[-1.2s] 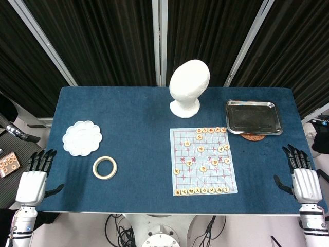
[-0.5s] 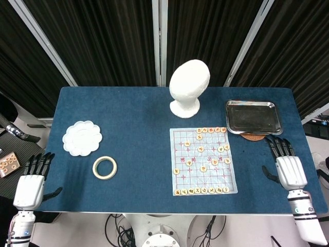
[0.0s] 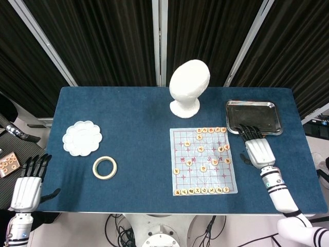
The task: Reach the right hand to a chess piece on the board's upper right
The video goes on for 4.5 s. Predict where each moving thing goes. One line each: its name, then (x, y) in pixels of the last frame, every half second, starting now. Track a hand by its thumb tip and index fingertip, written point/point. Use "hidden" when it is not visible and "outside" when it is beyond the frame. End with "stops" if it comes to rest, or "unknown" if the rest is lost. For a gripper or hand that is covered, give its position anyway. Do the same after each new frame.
round wooden chess piece: (221, 149) (221, 149) (221, 149) (221, 149) (221, 149) (221, 148) (218, 148) (216, 148) (214, 149) (213, 149)
left robot hand: (60, 190)/(51, 155) (59, 190)/(50, 156) (58, 190)/(49, 156) (57, 190)/(48, 156) (56, 190)/(47, 156) (56, 190)/(46, 156) (55, 191)/(45, 157) (54, 191)/(44, 157) stops
right robot hand: (241, 154)/(236, 128) (230, 152)/(224, 133) (225, 153)/(220, 140) (223, 153)/(219, 143) (222, 153)/(220, 146) (222, 152)/(220, 144) (220, 151)/(218, 144) (217, 152)/(215, 145) (216, 152)/(213, 145) (218, 151)/(213, 136)

